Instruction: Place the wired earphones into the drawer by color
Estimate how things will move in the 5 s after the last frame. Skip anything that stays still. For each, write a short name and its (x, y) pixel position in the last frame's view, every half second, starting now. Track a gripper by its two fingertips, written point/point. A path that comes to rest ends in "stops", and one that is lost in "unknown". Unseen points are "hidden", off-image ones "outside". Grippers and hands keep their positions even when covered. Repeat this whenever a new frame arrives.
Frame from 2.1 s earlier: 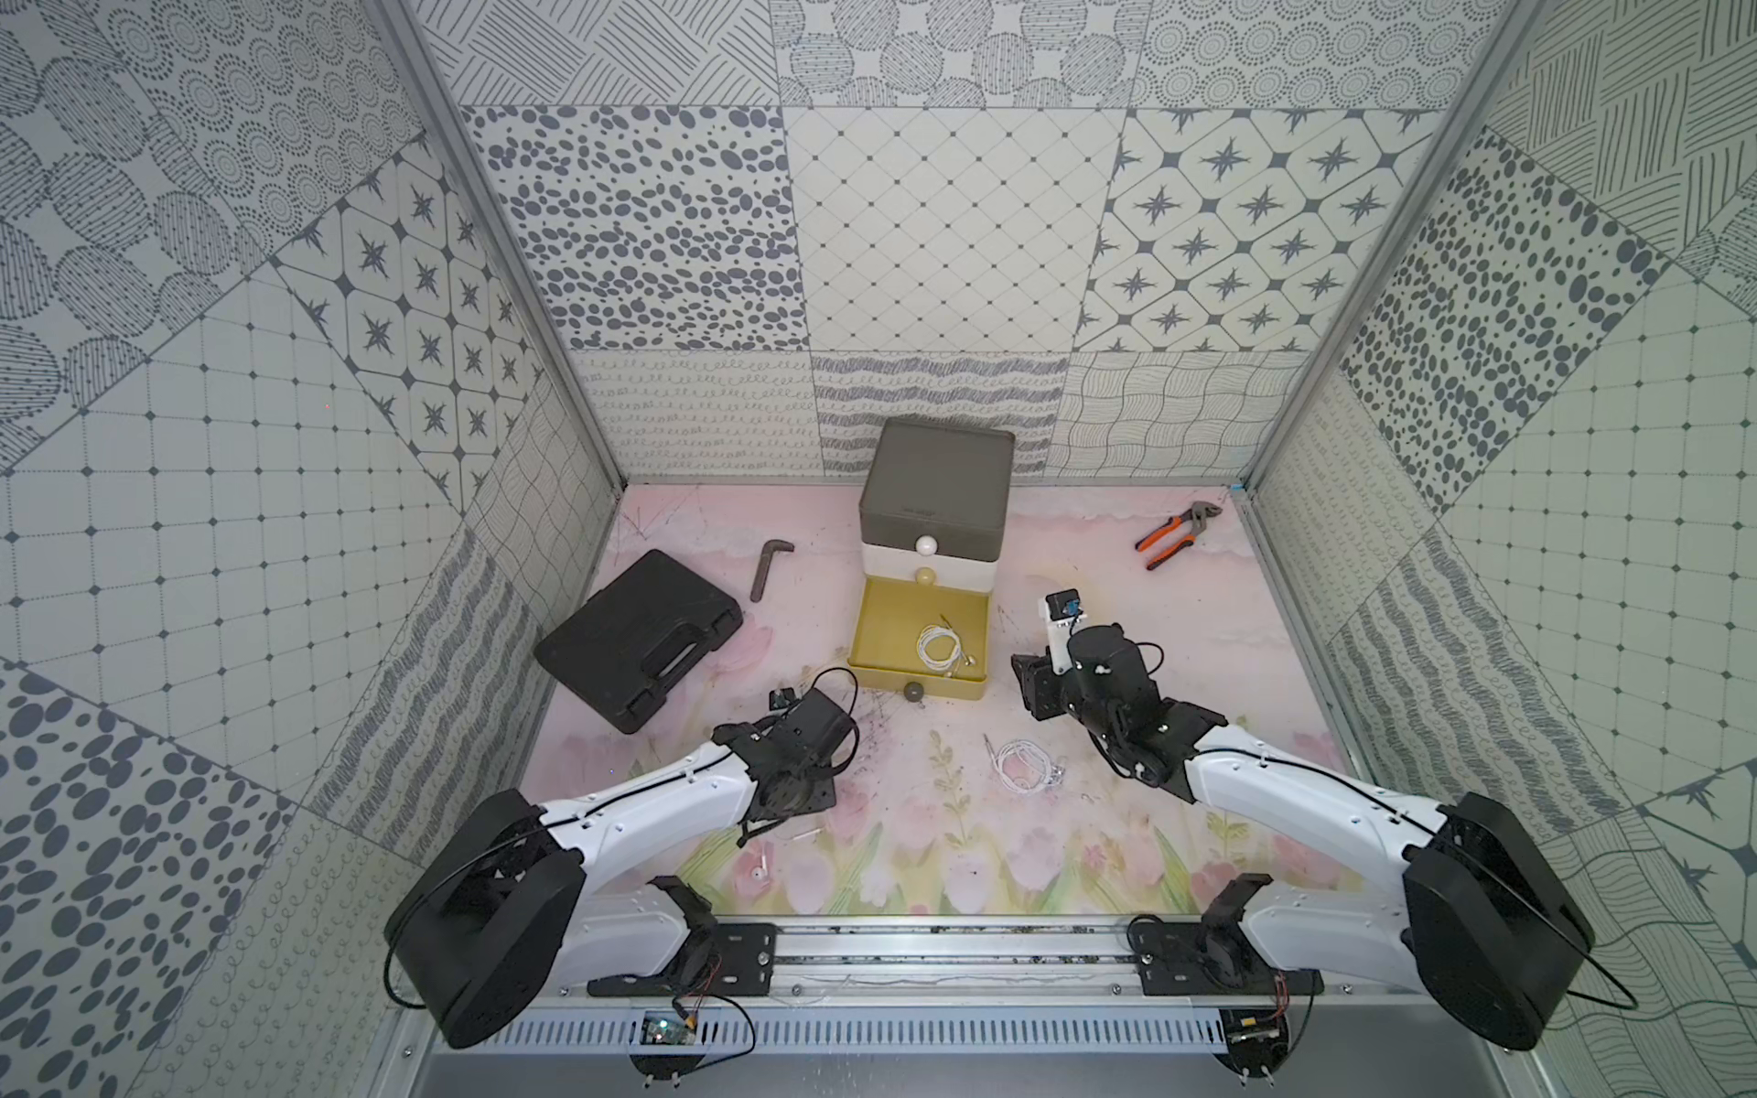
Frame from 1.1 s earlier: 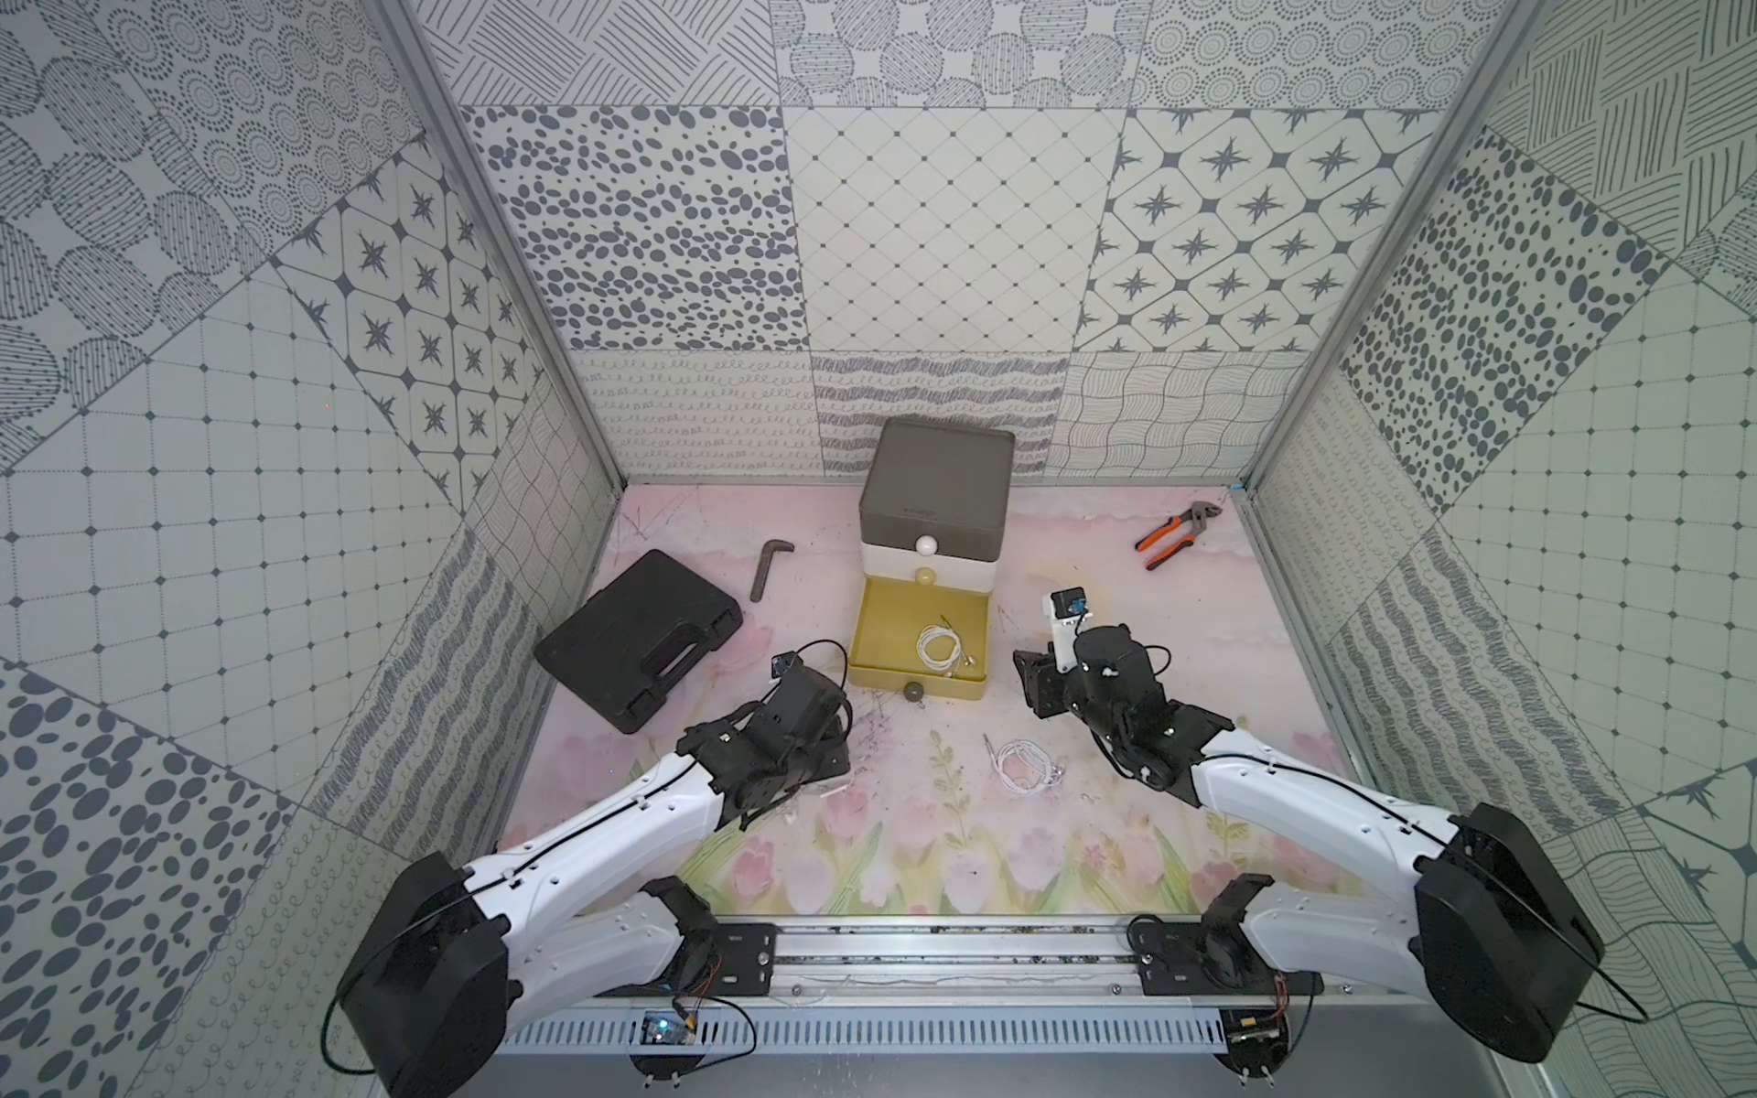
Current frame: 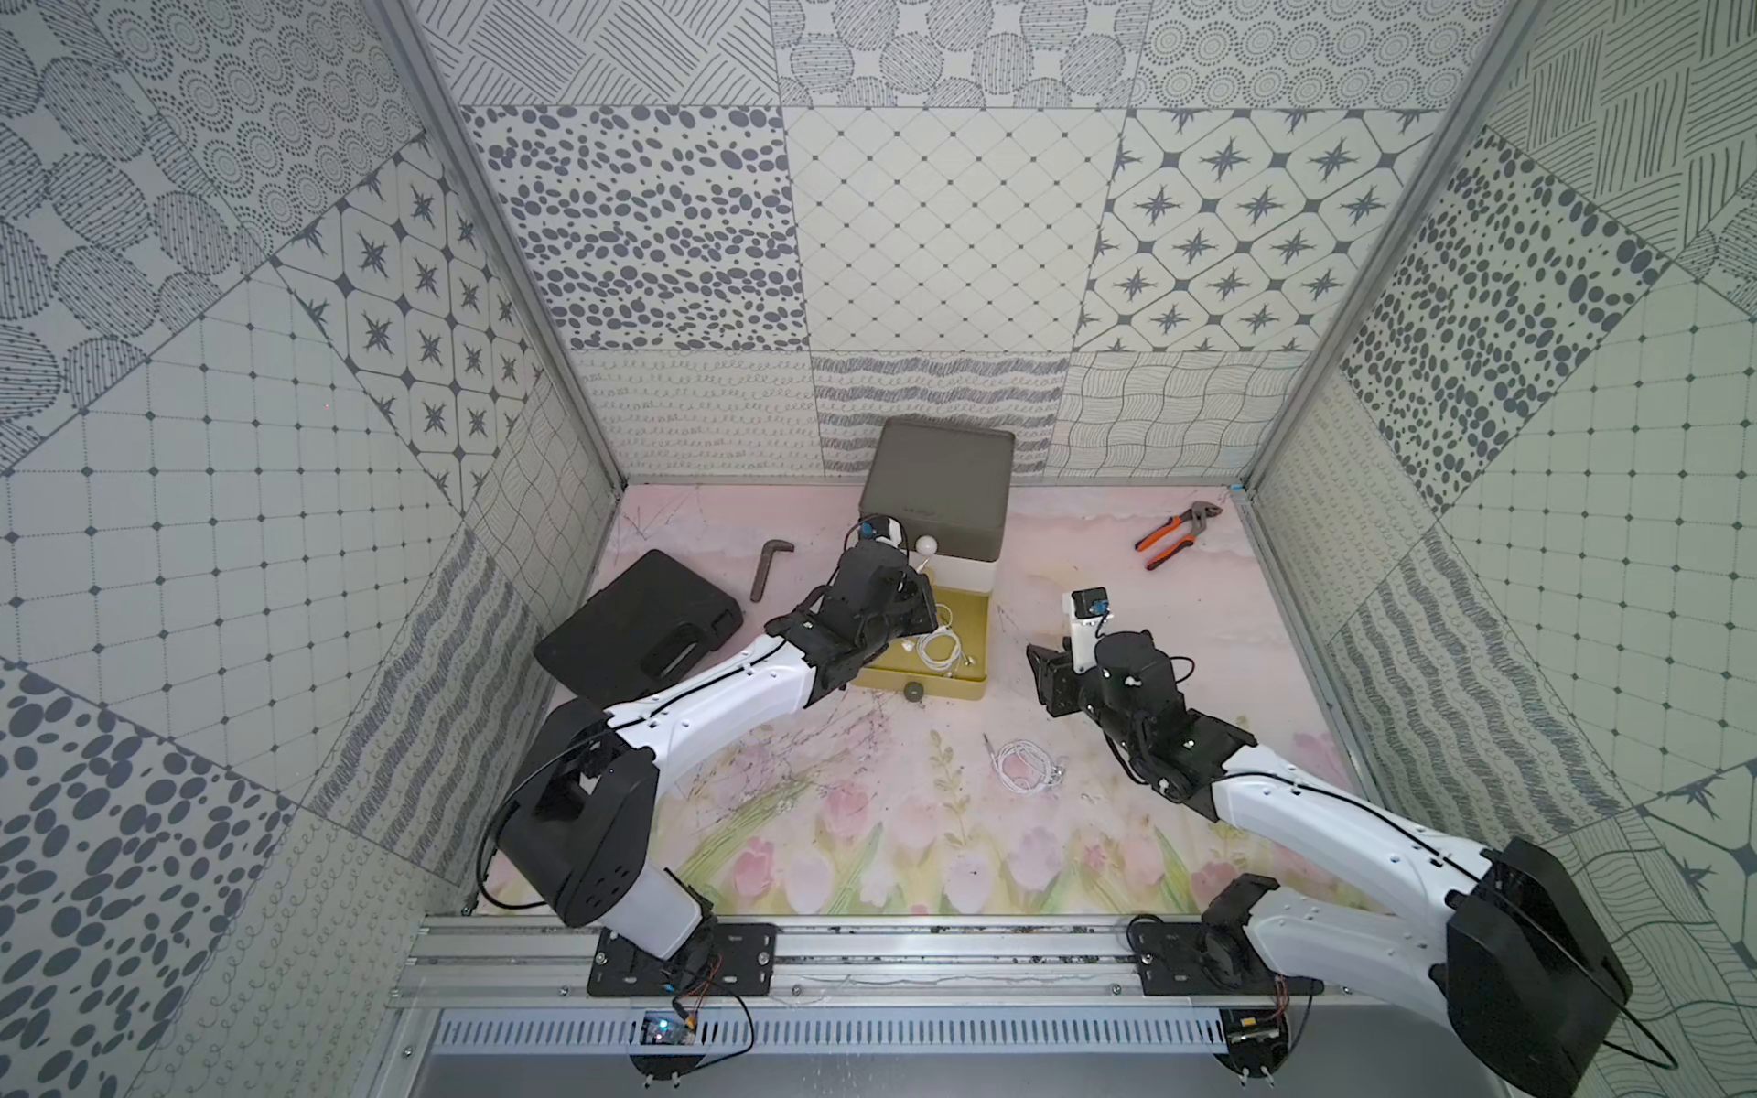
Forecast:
loosely coiled white earphones: (1024, 766) (1024, 766) (1024, 766) (1024, 766) (1024, 766) (1024, 766) (1024, 766) (1024, 765) (1024, 756) (1027, 734) (991, 664)
left gripper: (912, 623)/(920, 629) (901, 632)/(912, 640) (893, 637)/(911, 651) (888, 628)/(909, 651) (857, 679)/(884, 701) (851, 696)/(879, 718) stops
right gripper: (1027, 653)/(1062, 645) (1028, 653)/(1063, 645) (1025, 664)/(1061, 654) (1013, 694)/(1047, 679) (1023, 743)/(1048, 721) (1027, 759)/(1049, 737) (1029, 768)/(1049, 746) (1033, 768)/(1045, 752) (1035, 761)/(1041, 755) (1043, 742)/(1048, 737) (1013, 677)/(1018, 672)

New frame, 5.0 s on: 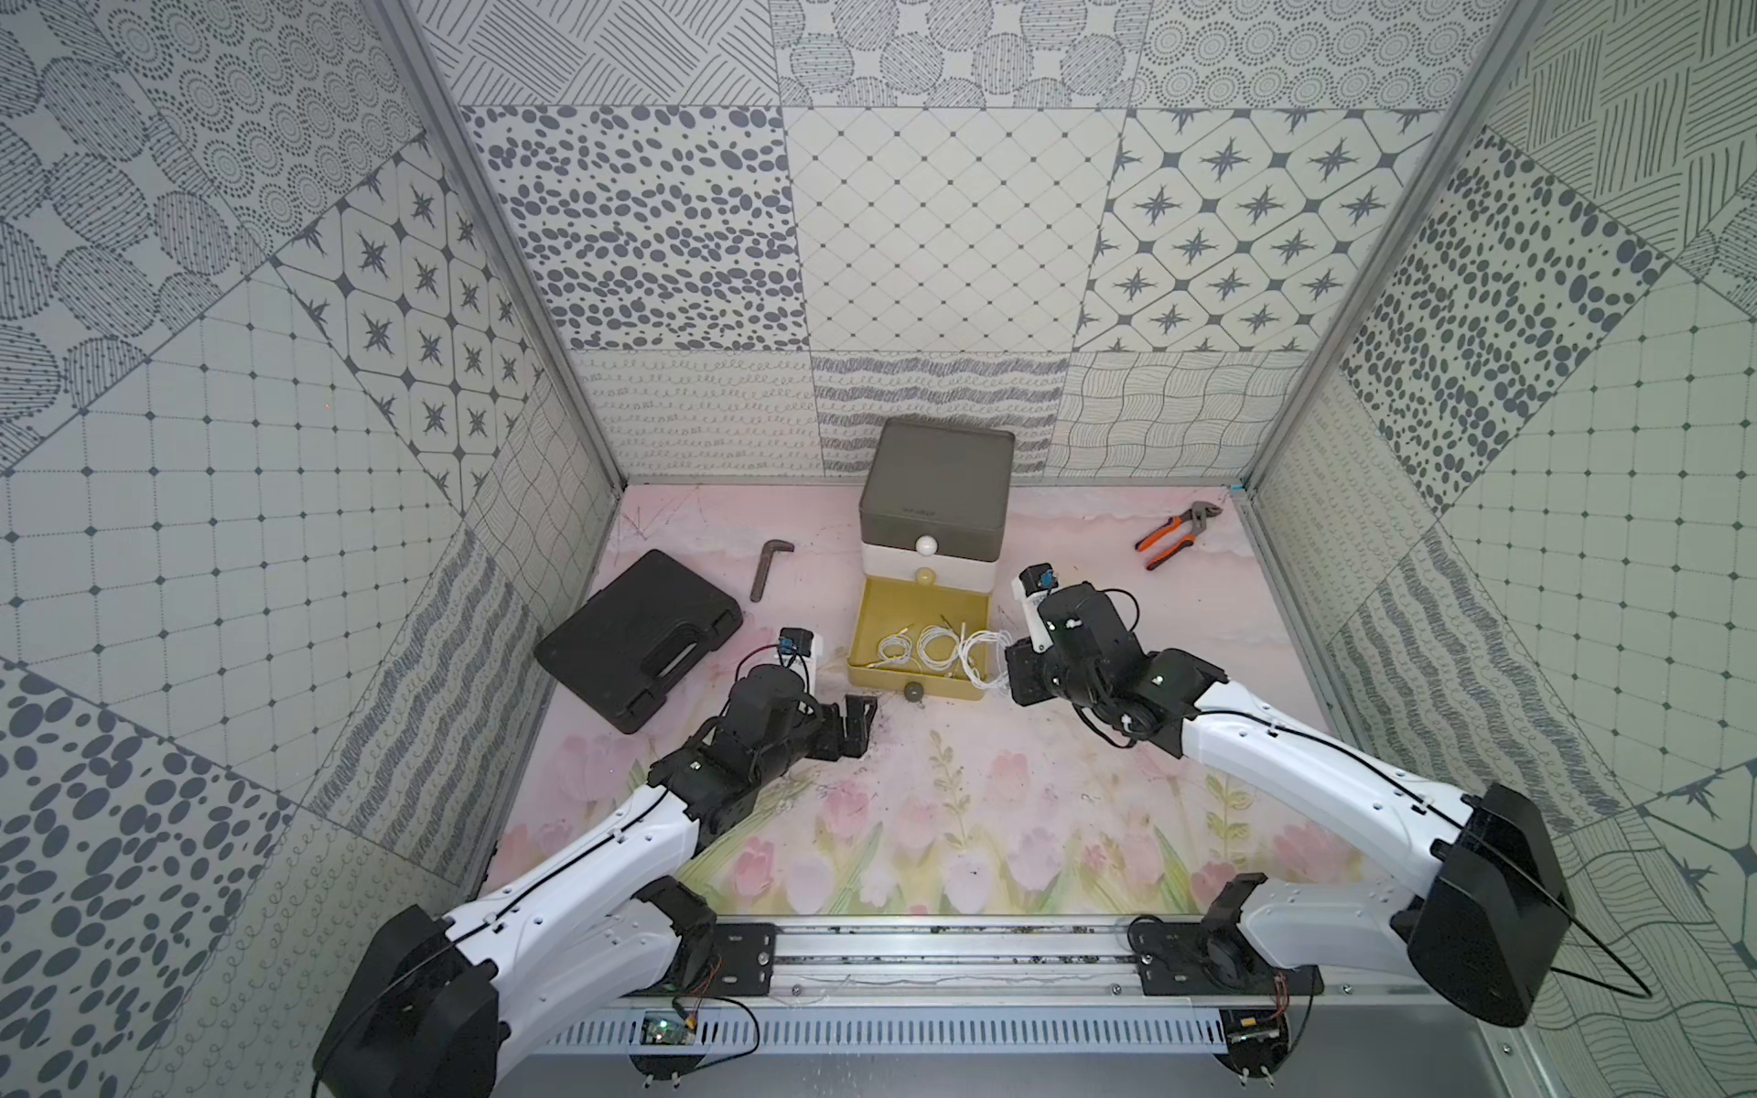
loosely coiled white earphones: (988, 659) (950, 637) (934, 645) (925, 651) (925, 651) (925, 651) (925, 651) (925, 651) (925, 651) (925, 646) (923, 634)
left gripper: (848, 694)/(876, 714) (846, 694)/(873, 714) (844, 698)/(873, 715) (844, 700)/(874, 716) (854, 701)/(883, 718) (880, 702)/(905, 720) (890, 696)/(914, 713) (900, 690)/(923, 705) (906, 686)/(926, 700) (904, 684)/(923, 698) (901, 670)/(920, 684)
right gripper: (1010, 673)/(1016, 667) (969, 651)/(975, 645) (950, 656)/(957, 649) (943, 662)/(961, 642) (988, 663)/(1014, 646) (1012, 669)/(1054, 658) (1023, 667)/(1069, 655) (1034, 665)/(1084, 652) stops

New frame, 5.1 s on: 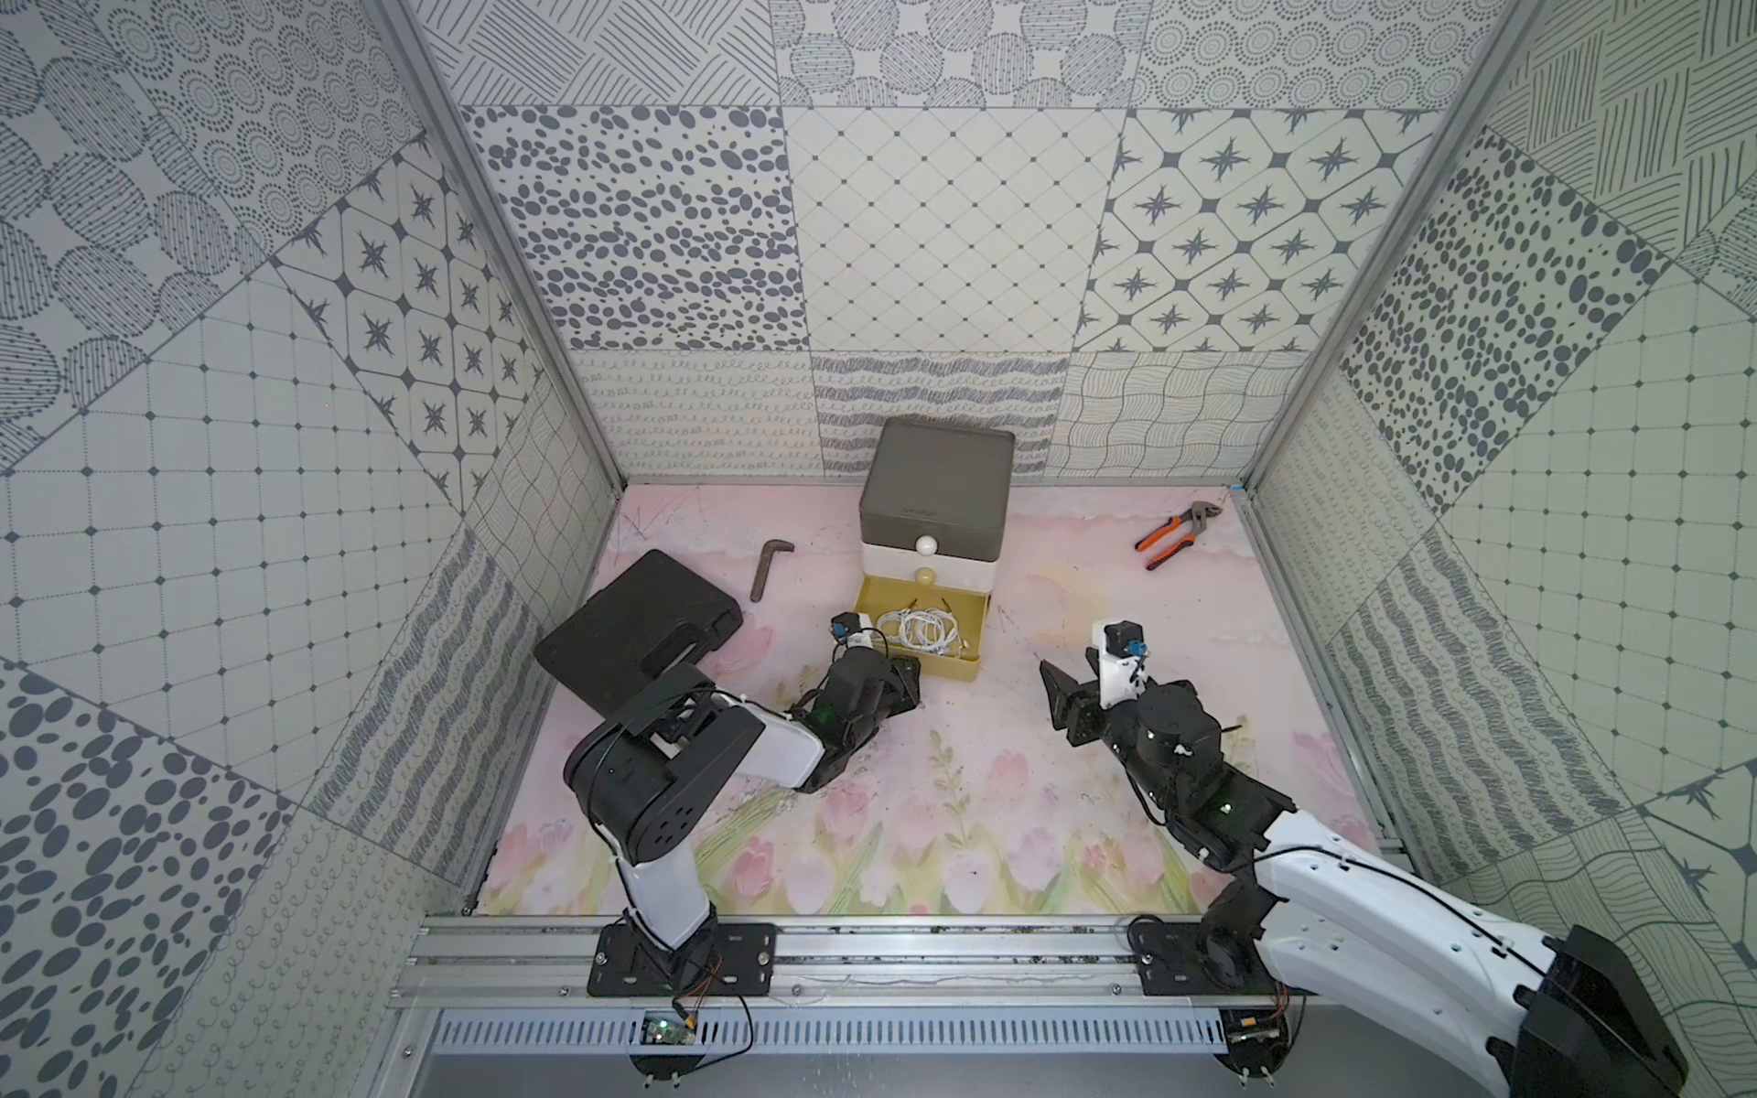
small white coiled earphones: (895, 629) (898, 604) (900, 585) hidden hidden hidden hidden hidden hidden hidden hidden
loosely coiled white earphones: (922, 631) (925, 607) (928, 587) hidden hidden hidden hidden hidden hidden hidden hidden
tightly coiled white earphones: (939, 631) (942, 607) (944, 585) hidden hidden hidden hidden hidden hidden hidden hidden
yellow drawer: (920, 623) (922, 598) (928, 576) stops
left gripper: (900, 667)/(920, 681) (903, 642)/(922, 656) (912, 620)/(931, 634) (913, 608)/(932, 624) (910, 600)/(931, 615) (882, 602)/(910, 606) (825, 622)/(864, 612) (760, 662)/(813, 653) (711, 662)/(755, 656) (733, 640)/(780, 637) (738, 640)/(785, 637)
right gripper: (1040, 664)/(1093, 651) (1040, 664)/(1093, 651) (1040, 664)/(1093, 651) (1039, 664)/(1091, 651) (1039, 663)/(1091, 651) (1047, 660)/(1101, 655) (1071, 649)/(1127, 654) (1106, 623)/(1159, 634) (1117, 620)/(1167, 629) stops

